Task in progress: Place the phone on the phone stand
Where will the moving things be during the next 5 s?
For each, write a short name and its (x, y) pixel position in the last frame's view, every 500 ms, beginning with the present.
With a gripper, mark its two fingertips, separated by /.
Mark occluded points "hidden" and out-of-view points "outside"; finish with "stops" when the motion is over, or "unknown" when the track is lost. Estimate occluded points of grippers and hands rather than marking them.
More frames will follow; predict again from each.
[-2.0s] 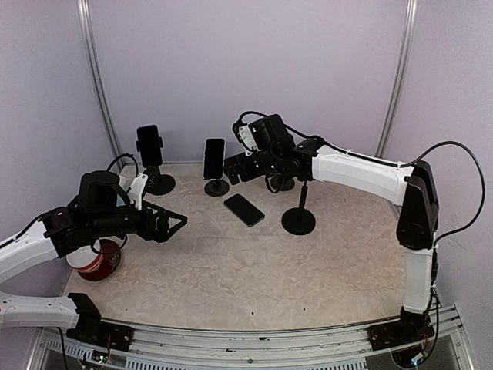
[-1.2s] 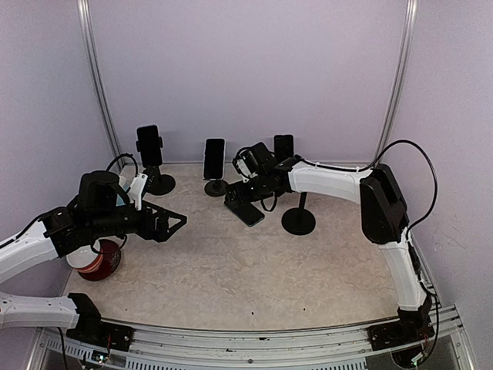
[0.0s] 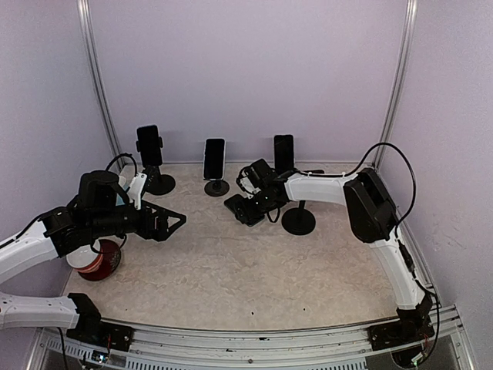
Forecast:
black smartphone: (244, 210) (244, 210) (244, 210) (239, 215) (234, 220) (226, 220) (210, 215) (198, 222) (194, 231) (191, 230) (189, 229)
robot's left gripper: (162, 210)/(185, 219) (162, 210)/(184, 219) (161, 210)/(184, 218) (161, 210)/(184, 218) (161, 210)/(184, 218) (166, 215)/(187, 218) (170, 222)/(189, 218) (172, 221)/(185, 215) (177, 217)/(184, 213) (180, 214)/(182, 213) (178, 212)/(179, 212)
robot's right gripper: (238, 218)/(259, 209) (239, 219)/(259, 209) (240, 219)/(256, 210) (237, 226)/(253, 215) (232, 230)/(247, 218) (225, 231)/(241, 218) (210, 231)/(228, 216) (197, 239)/(215, 223) (192, 251)/(211, 233) (189, 249)/(209, 230) (187, 247)/(209, 226)

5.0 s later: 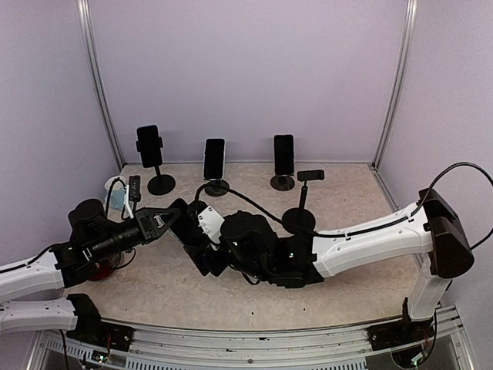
black smartphone: (189, 229) (189, 237) (190, 246) (192, 257) (193, 265) (191, 270) (191, 266) (199, 246) (194, 234) (191, 233) (194, 238)
robot's left gripper: (178, 212)/(179, 212) (177, 215)/(178, 214) (181, 226)/(182, 226) (183, 237)/(183, 238) (185, 243)/(185, 244) (184, 248)/(184, 249) (179, 225)/(175, 247) (180, 228)/(177, 247) (192, 242)/(190, 258) (193, 250)/(192, 252) (194, 255)/(194, 256)
robot's right gripper: (186, 248)/(210, 226) (181, 251)/(209, 224) (190, 243)/(213, 214) (197, 268)/(207, 245) (193, 278)/(195, 268) (190, 277)/(191, 276) (192, 273)/(192, 272) (200, 252)/(201, 251) (195, 236)/(195, 234) (190, 239)/(191, 238) (188, 243)/(191, 231)

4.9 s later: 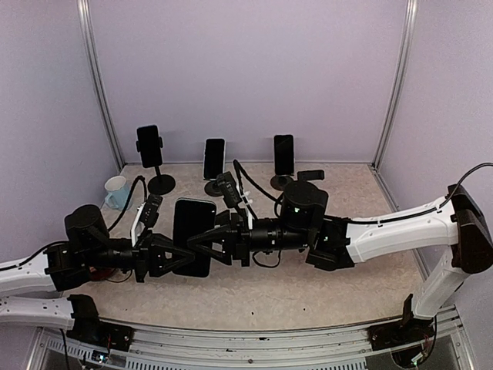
black smartphone: (193, 237) (199, 247) (205, 257) (205, 254) (204, 254) (217, 241) (257, 207) (302, 170) (339, 161) (364, 161) (361, 177)
robot's left gripper: (194, 254)/(194, 255) (198, 263)/(198, 264) (204, 273)/(204, 274) (204, 270)/(204, 272) (204, 268)/(204, 272) (201, 253)/(201, 274) (201, 250)/(202, 275) (209, 248)/(215, 271) (216, 248)/(222, 269) stops
robot's right gripper: (188, 242)/(191, 232) (186, 243)/(192, 226) (188, 240)/(192, 226) (187, 235)/(188, 229) (186, 236)/(187, 234) (196, 226)/(197, 224) (244, 181)/(246, 179) (304, 144)/(307, 143) (338, 137)/(341, 137) (370, 138)/(373, 139) (365, 162)/(368, 163)

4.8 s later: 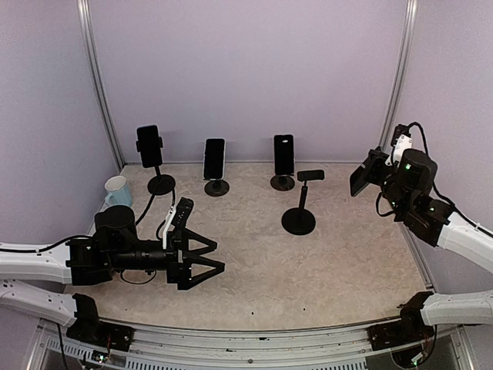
black smartphone: (366, 172) (354, 184) (343, 194) (334, 197) (327, 198) (321, 197) (308, 202) (287, 214) (272, 226) (268, 235) (274, 232)
black clamp phone stand with round base: (301, 204) (301, 204) (301, 204) (301, 204) (301, 204) (301, 205) (289, 212) (269, 227) (256, 242) (252, 247) (251, 248)
robot's left gripper: (216, 246)/(223, 267) (215, 245)/(223, 266) (215, 245)/(223, 266) (216, 247)/(225, 267) (218, 248)/(228, 267) (221, 248)/(232, 267) (220, 246)/(231, 266) (216, 240)/(225, 260) (208, 241)/(217, 261) (203, 239)/(212, 258) (203, 238)/(211, 256)
robot's right gripper: (372, 151)/(374, 152) (355, 177)/(357, 179) (344, 178)/(345, 179) (333, 179)/(334, 180) (329, 184)/(331, 184) (321, 181)/(322, 182) (306, 186)/(307, 186) (281, 196)/(282, 196) (261, 209)/(263, 209) (261, 219)/(262, 218) (265, 215)/(266, 215)

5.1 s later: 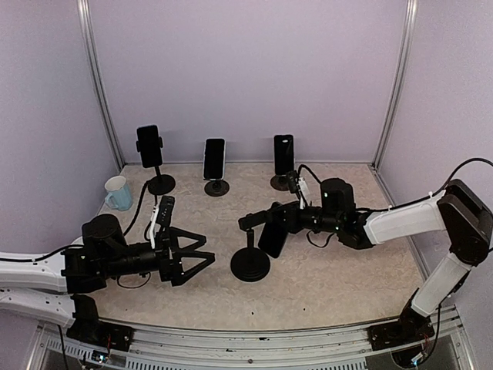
black smartphone: (276, 230) (280, 237) (289, 236) (299, 233) (303, 222) (313, 214) (314, 206) (307, 195) (313, 192) (320, 200) (321, 204)
robot's left gripper: (205, 239)/(213, 257) (205, 239)/(213, 257) (208, 242)/(218, 260) (205, 223)/(216, 238) (218, 230)/(228, 240) (224, 214)/(237, 221) (206, 225)/(221, 229) (199, 239)/(208, 245) (221, 228)/(232, 232) (235, 227)/(245, 231) (235, 228)/(246, 232)
robot's right gripper: (268, 213)/(269, 212) (272, 220)/(274, 220) (267, 231)/(269, 230) (288, 216)/(290, 215) (294, 200)/(295, 199) (308, 192)/(309, 191) (308, 194)/(310, 193) (297, 177)/(299, 176) (300, 169)/(302, 168) (311, 177)/(313, 176) (312, 183)/(314, 182)

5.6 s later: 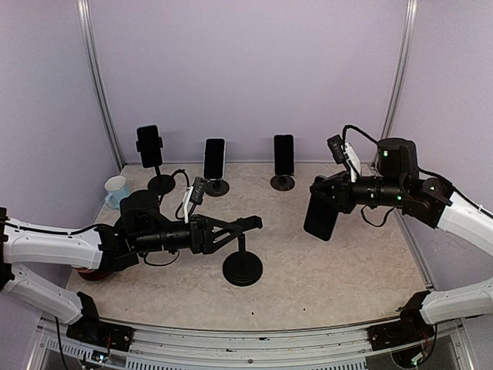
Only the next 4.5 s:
black smartphone: (322, 209) (323, 210) (323, 211) (323, 211) (322, 213) (322, 214) (322, 215) (322, 217) (320, 219) (316, 217)
robot's left gripper: (231, 227)/(241, 230) (231, 231)/(239, 234) (233, 232)/(239, 235) (231, 230)/(238, 232) (232, 231)/(239, 234) (231, 229)/(239, 232) (232, 228)/(238, 230) (235, 226)/(238, 227) (236, 228)/(239, 229) (239, 233)/(241, 235)
robot's right gripper: (312, 188)/(314, 187) (313, 189)/(314, 188) (313, 191)/(314, 190) (313, 191)/(314, 190) (312, 193)/(314, 191) (312, 195)/(314, 194) (312, 195)/(314, 194) (312, 197)/(314, 196) (308, 201)/(310, 200) (304, 198)/(304, 196)

